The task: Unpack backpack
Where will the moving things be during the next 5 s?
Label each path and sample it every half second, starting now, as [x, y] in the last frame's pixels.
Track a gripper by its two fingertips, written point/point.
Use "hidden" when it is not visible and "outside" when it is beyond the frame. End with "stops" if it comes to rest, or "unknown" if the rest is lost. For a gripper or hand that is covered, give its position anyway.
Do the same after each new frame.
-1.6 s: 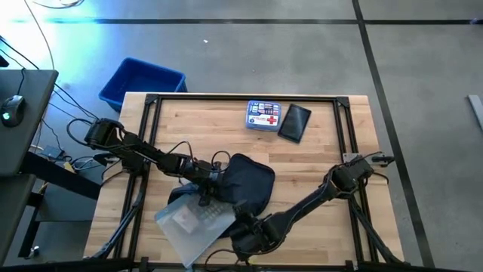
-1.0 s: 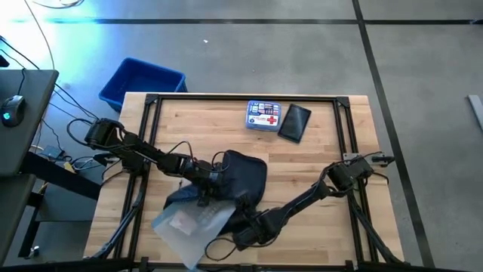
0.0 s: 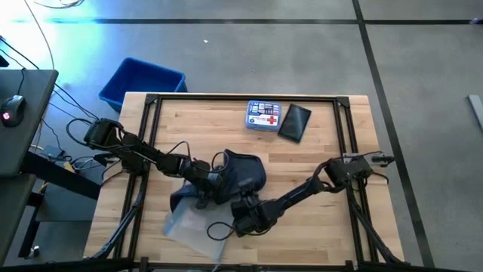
dark navy backpack: [221, 183] [223, 184] [226, 185] [226, 186] [225, 188] [223, 189] [225, 191] [221, 192] [215, 192] [221, 188] [231, 177]
translucent plastic pouch with calculator: [201, 225] [202, 227] [204, 229] [206, 231] [207, 231] [207, 232] [204, 235] [206, 231] [211, 221] [211, 222] [217, 216]
robot's left gripper: [227, 198]/[225, 201] [227, 195]/[225, 199] [228, 191]/[227, 195] [228, 191]/[227, 195] [226, 197]/[225, 198] [223, 203]/[223, 203] [224, 203]/[224, 203] [222, 208]/[222, 208] [217, 216]/[217, 216] [222, 197]/[221, 199] [218, 182]/[216, 190]
robot's right gripper: [239, 184]/[239, 183] [245, 196]/[242, 187] [243, 228]/[239, 217] [229, 229]/[226, 223] [227, 221]/[227, 221] [228, 222]/[227, 221] [229, 236]/[224, 228] [224, 216]/[224, 216] [223, 191]/[223, 191] [234, 208]/[234, 208] [243, 210]/[243, 210]

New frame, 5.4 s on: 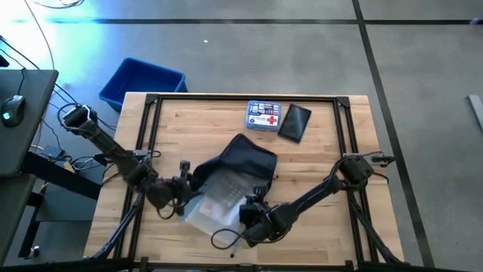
dark navy backpack: [237, 168] [253, 167] [261, 172] [266, 180] [272, 194] [275, 215] [275, 225] [273, 225] [273, 227] [266, 229] [256, 228]
translucent plastic pouch with calculator: [224, 200] [230, 191] [233, 185] [240, 181] [245, 183] [251, 193] [255, 199] [253, 199] [252, 202] [253, 209] [249, 210]
robot's left gripper: [206, 184]/[205, 192] [208, 217]/[206, 223] [241, 212]/[239, 217] [249, 204]/[248, 209] [222, 210]/[222, 210] [221, 205]/[221, 205] [222, 199]/[222, 199] [221, 199]/[221, 199] [221, 200]/[221, 200] [218, 195]/[218, 195] [222, 185]/[222, 185]
robot's right gripper: [246, 196]/[246, 196] [252, 185]/[252, 185] [253, 186]/[253, 186] [254, 190]/[254, 190] [258, 194]/[258, 194] [271, 211]/[271, 211] [273, 222]/[273, 222] [266, 220]/[263, 214] [243, 190]/[240, 183] [242, 206]/[242, 206] [236, 220]/[236, 220]

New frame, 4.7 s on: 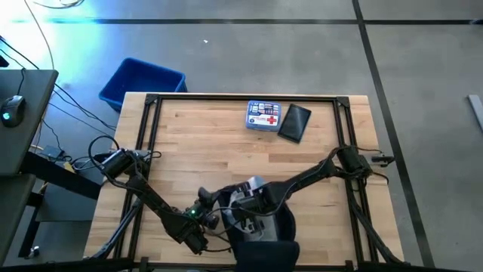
dark navy backpack: [261, 230] [251, 226] [246, 225] [245, 225] [245, 224] [252, 223] [262, 220] [262, 218] [261, 217] [257, 216] [255, 215]
translucent plastic pouch with calculator: [254, 212] [246, 208] [243, 204] [244, 202] [246, 202] [251, 202] [255, 201] [254, 200] [252, 199] [249, 197] [248, 196]
robot's left gripper: [220, 191]/[220, 191] [222, 174]/[222, 174] [208, 166]/[209, 170] [236, 183]/[236, 187] [241, 186]/[240, 188] [245, 187]/[245, 189] [247, 186]/[246, 188] [245, 183]/[244, 185] [228, 174]/[229, 178] [218, 166]/[220, 172] [222, 176]/[222, 176]
robot's right gripper: [241, 213]/[241, 213] [231, 209]/[231, 209] [227, 194]/[227, 192] [257, 182]/[257, 173] [255, 179]/[257, 168] [262, 173]/[262, 172] [257, 162]/[257, 162] [258, 160]/[258, 160] [260, 162]/[260, 162] [260, 163]/[260, 163] [264, 160]/[264, 159]

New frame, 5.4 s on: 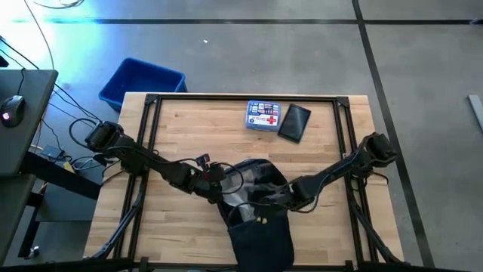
robot's left gripper: [222, 175]/[222, 175] [222, 176]/[222, 176] [221, 178]/[221, 178] [227, 165]/[228, 170] [229, 171]/[230, 177] [231, 170]/[232, 178] [230, 176]/[230, 176] [226, 171]/[226, 171] stops
robot's right gripper: [245, 183]/[245, 179] [222, 190]/[222, 187] [228, 179]/[228, 179] [229, 185]/[229, 185] [229, 186]/[229, 186] [229, 187]/[229, 187] [230, 185]/[230, 185] [240, 183]/[240, 183] [240, 176]/[240, 176] [224, 183]/[224, 183] [240, 181]/[240, 181]

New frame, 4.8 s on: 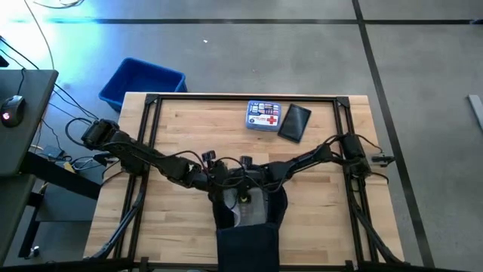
dark navy backpack: [248, 220] [254, 222] [257, 224] [256, 224] [254, 224] [254, 226] [254, 226] [254, 227] [252, 227] [244, 226] [238, 220]
translucent plastic pouch with calculator: [246, 201] [255, 203] [257, 205] [257, 205] [257, 206] [266, 209] [266, 211] [266, 212] [265, 211] [261, 210] [256, 205]
robot's left gripper: [227, 174]/[227, 174] [221, 170]/[221, 170] [232, 177]/[233, 181] [229, 180]/[231, 185] [230, 180]/[230, 180] [221, 170]/[221, 170] [242, 186]/[242, 189] [237, 184]/[238, 194] [242, 187]/[244, 196] [238, 178]/[238, 178] [234, 170]/[234, 170]
robot's right gripper: [232, 179]/[232, 179] [251, 182]/[251, 182] [248, 185]/[248, 185] [247, 185]/[247, 185] [247, 186]/[247, 186] [268, 188]/[268, 188] [262, 187]/[262, 187] [261, 187]/[261, 187] [260, 187]/[260, 187] [267, 190]/[267, 190] [272, 192]/[272, 192]

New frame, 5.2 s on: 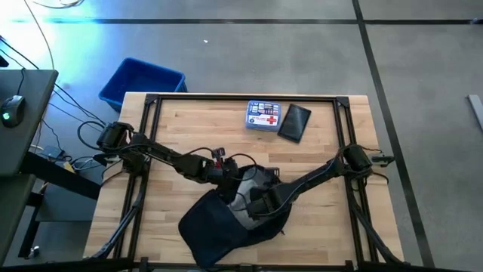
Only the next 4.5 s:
dark navy backpack: [233, 216] [230, 216] [233, 202] [232, 198] [232, 197] [234, 197] [236, 199] [233, 195] [231, 193] [228, 194]
translucent plastic pouch with calculator: [251, 200] [252, 200] [253, 189] [249, 185] [251, 185] [253, 185] [255, 186] [250, 186] [246, 185] [244, 185]
robot's left gripper: [233, 170]/[233, 170] [233, 174]/[233, 174] [233, 174]/[233, 174] [223, 173]/[223, 173] [200, 176]/[201, 180] [206, 181]/[205, 190] [212, 189]/[212, 190] [208, 180]/[208, 180] [204, 173]/[204, 173] [189, 178]/[188, 183]
robot's right gripper: [268, 187]/[268, 187] [243, 193]/[243, 193] [235, 181]/[235, 181] [240, 174]/[240, 174] [231, 177]/[231, 177] [232, 182]/[232, 182] [230, 186]/[230, 186] [222, 188]/[222, 188] [250, 150]/[250, 148] [279, 121]/[285, 111]

